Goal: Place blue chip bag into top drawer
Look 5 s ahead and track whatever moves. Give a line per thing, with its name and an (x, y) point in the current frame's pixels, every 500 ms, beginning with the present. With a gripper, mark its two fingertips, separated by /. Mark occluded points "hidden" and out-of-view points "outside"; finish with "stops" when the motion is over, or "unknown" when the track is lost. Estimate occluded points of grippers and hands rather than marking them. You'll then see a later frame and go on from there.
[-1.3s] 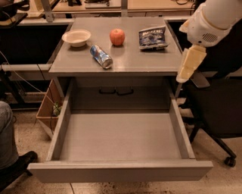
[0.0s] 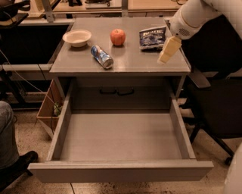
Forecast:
blue chip bag: (153, 38) (153, 38) (153, 38) (153, 38) (153, 38) (155, 39) (151, 42) (145, 46) (144, 50) (144, 54) (144, 56)
robot gripper with yellow fingers: (160, 62)/(169, 22) (153, 58)/(165, 26) (147, 53)/(161, 30) (147, 50)/(159, 33) (149, 47)/(157, 38) (152, 44)/(154, 42) (147, 44)/(149, 41) (141, 45)/(143, 42) (140, 51)/(141, 48) (141, 55)/(142, 53) (141, 58)/(142, 55)

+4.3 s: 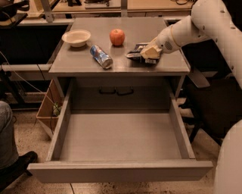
blue chip bag: (144, 53) (144, 55) (146, 63) (147, 74) (148, 77) (143, 85) (137, 107) (132, 112) (125, 114) (123, 117) (124, 121)
robot gripper with yellow fingers: (141, 55)/(142, 52) (141, 57)/(142, 54) (142, 67)/(143, 64) (144, 80)/(145, 77) (145, 85)/(146, 81) (141, 88)/(141, 84) (137, 95)/(137, 92) (133, 102)/(133, 99) (126, 105)/(126, 101) (124, 108)/(124, 105) (126, 113)/(126, 110)

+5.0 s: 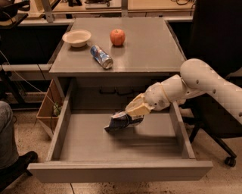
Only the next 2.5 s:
blue chip bag: (124, 121) (127, 123) (129, 125) (132, 133) (133, 136) (133, 136)
robot gripper with yellow fingers: (126, 113)/(126, 110) (132, 118)/(133, 115) (138, 122)/(138, 118) (148, 136)/(143, 111) (160, 139)/(152, 102) (180, 118)/(172, 76)

